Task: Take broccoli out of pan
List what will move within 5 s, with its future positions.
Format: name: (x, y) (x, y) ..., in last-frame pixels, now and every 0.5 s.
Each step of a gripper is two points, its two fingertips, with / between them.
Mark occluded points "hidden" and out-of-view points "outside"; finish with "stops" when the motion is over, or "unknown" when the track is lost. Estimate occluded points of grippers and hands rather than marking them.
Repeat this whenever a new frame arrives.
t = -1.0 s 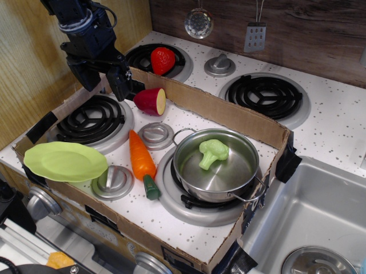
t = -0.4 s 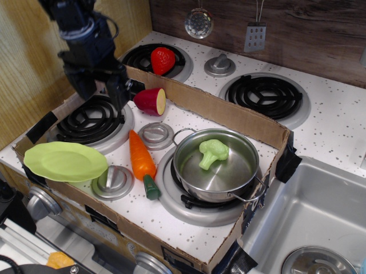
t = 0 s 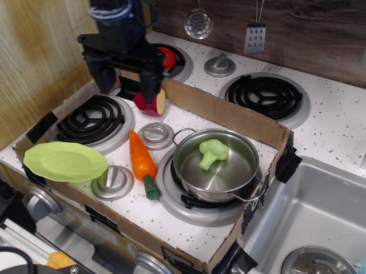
green toy broccoli: (213, 153) (213, 153) (211, 152) (210, 151) (212, 146) (214, 133) (206, 95) (138, 68) (119, 86) (123, 88) (127, 91)
black robot gripper: (106, 93)/(149, 103) (160, 122)/(210, 129) (178, 144)/(228, 151) (188, 162)/(235, 169) (194, 161)/(234, 166) (200, 149)/(225, 152) (194, 115)/(212, 117) (127, 84)/(143, 87) (109, 101)/(122, 103) (109, 96)/(124, 98) (100, 75)/(133, 85)

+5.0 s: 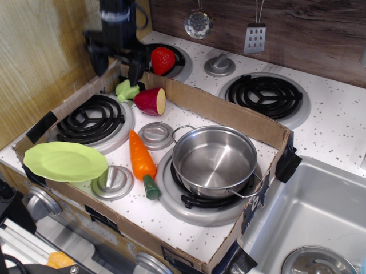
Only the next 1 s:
black robot gripper: (100, 75)/(133, 85) (97, 54)/(133, 66) (100, 50)/(137, 62)

